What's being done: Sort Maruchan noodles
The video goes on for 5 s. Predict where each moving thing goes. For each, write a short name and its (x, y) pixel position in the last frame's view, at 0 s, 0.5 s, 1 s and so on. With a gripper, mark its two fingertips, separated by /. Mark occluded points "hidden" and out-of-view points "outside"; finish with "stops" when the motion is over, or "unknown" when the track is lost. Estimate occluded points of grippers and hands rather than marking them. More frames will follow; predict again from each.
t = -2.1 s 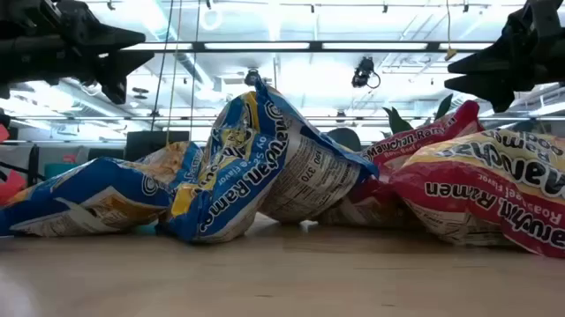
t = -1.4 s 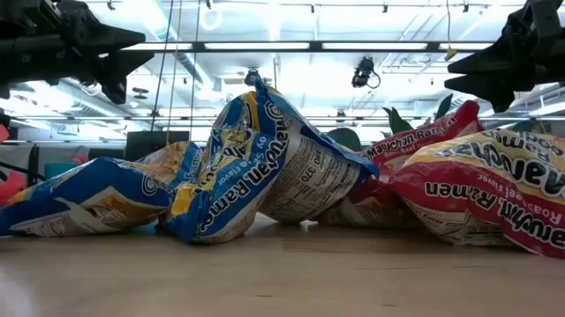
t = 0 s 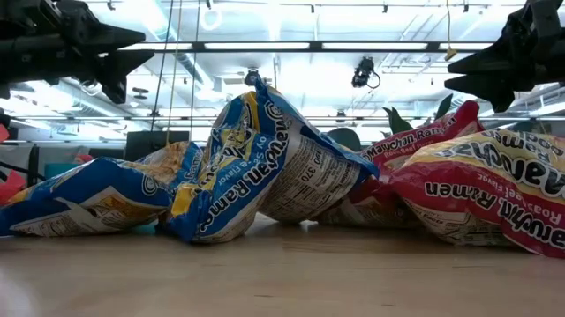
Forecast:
blue ramen packet: (102, 194) (102, 194) (102, 194) (102, 194) (102, 194) (102, 194) (102, 193) (122, 175) (200, 113) (236, 103) (233, 141)
robot's left gripper: (154, 52)/(145, 37) (145, 13)/outside (150, 11)/outside (186, 71)/(181, 55) (194, 100)/(189, 82) (170, 162)/(160, 152) (168, 165)/(162, 160) (170, 133)/(170, 133) (207, 63)/(207, 63) (227, 66)/(227, 65) (240, 114)/(240, 113)

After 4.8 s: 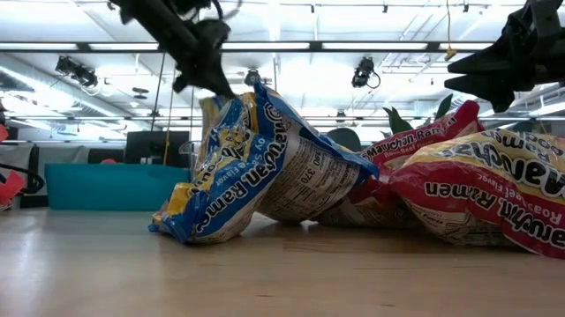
blue ramen packet: (237, 129) (229, 158) hidden hidden hidden hidden hidden hidden hidden hidden hidden
blue ramen packet: (229, 170) (229, 170) (228, 170) (228, 170) (228, 170) (227, 170) (222, 171) (217, 172) (215, 172) (208, 174) (200, 177)
robot's left gripper: (234, 101)/(235, 100) (230, 135)/(231, 135) (228, 143)/(230, 141) (242, 122)/(246, 120) (258, 85)/(253, 75) (249, 125)/(240, 122) (247, 130)/(238, 127) (240, 134)/(230, 131) (251, 132)/(232, 128) (248, 138)/(230, 134) (251, 142)/(238, 139)
robot's right gripper: (446, 70)/(444, 83) (446, 70)/(444, 83) (446, 66)/(443, 81) (446, 65)/(443, 80) (446, 65)/(443, 80) (446, 62)/(443, 77) (446, 61)/(443, 76) stops

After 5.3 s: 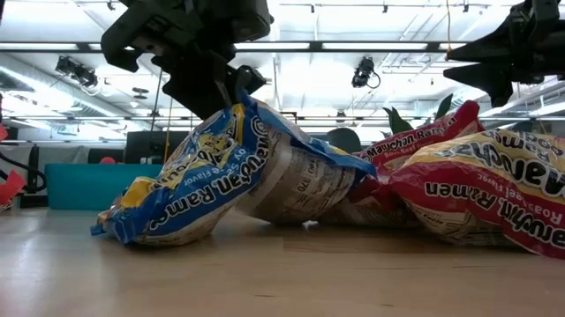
blue ramen packet: (297, 168) (255, 144) (247, 118) (239, 112) (231, 126) (244, 133) (224, 164) (224, 166) stops
blue ramen packet: (196, 178) (185, 179) (211, 196) (226, 205) stops
robot's left gripper: (244, 141)/(240, 141) (244, 107)/(244, 107) (251, 71)/(251, 71) (234, 95)/(235, 95) (232, 102)/(232, 101) (235, 110)/(235, 110) (217, 130)/(217, 130) (205, 135)/(205, 134) (236, 89)/(230, 77) (139, 129)/(141, 109) (132, 165)/(140, 150)

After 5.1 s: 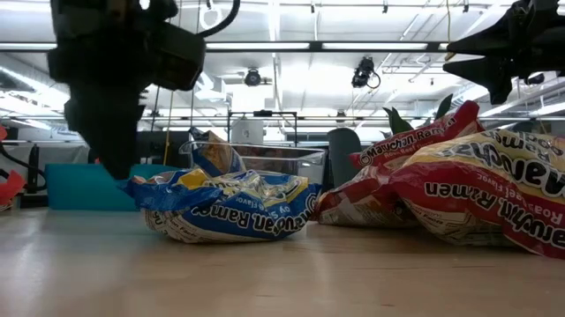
blue ramen packet: (226, 205) (227, 207) (230, 208) (218, 203) (249, 159) (264, 138) (273, 124) (280, 120) (280, 156) (280, 177) (277, 179)
robot's left gripper: (119, 181)/(124, 167) (123, 211)/(127, 204) (136, 210)/(137, 205) (145, 198)/(145, 198) (239, 102)/(239, 102) (251, 96)/(251, 96) (262, 73)/(263, 73) (272, 89)/(273, 89) (263, 125)/(264, 125) (254, 154)/(255, 154) (242, 143)/(249, 140)

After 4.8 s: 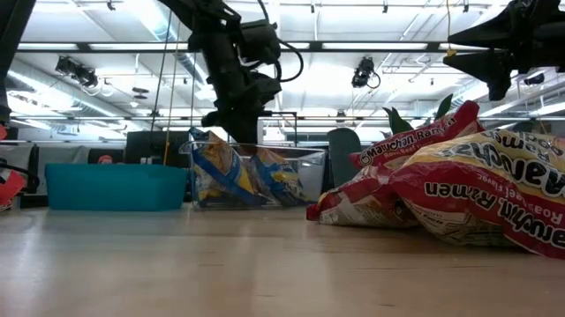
red ramen packet: (426, 149) (426, 149) (426, 149) (426, 149) (426, 149) (426, 149) (426, 149) (426, 149) (444, 133) (394, 112) (384, 118)
robot's left gripper: (252, 153)/(255, 152) (284, 113)/(289, 110) (303, 126)/(301, 128) (340, 101)/(344, 96) (361, 131)/(366, 130) (358, 137)/(355, 148) (354, 156)/(348, 170) (357, 155)/(354, 165) (374, 132)/(374, 132) (392, 61)/(393, 61) (371, 64)/(371, 64)

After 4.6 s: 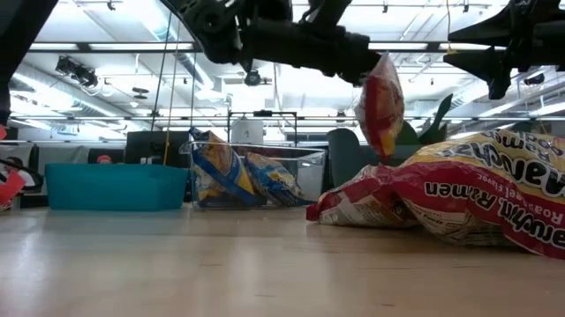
red ramen packet: (380, 107) (385, 121) (390, 134) (388, 153) (385, 158) (380, 162) hidden hidden hidden hidden hidden
robot's left gripper: (386, 61)/(387, 61) (370, 72)/(370, 72) (393, 99)/(393, 99) (373, 145)/(373, 145) (365, 131)/(366, 132) (374, 122)/(374, 122) (356, 133)/(356, 133) (359, 108)/(359, 111) (362, 127)/(359, 129) (357, 140)/(356, 140) (316, 164)/(311, 163)

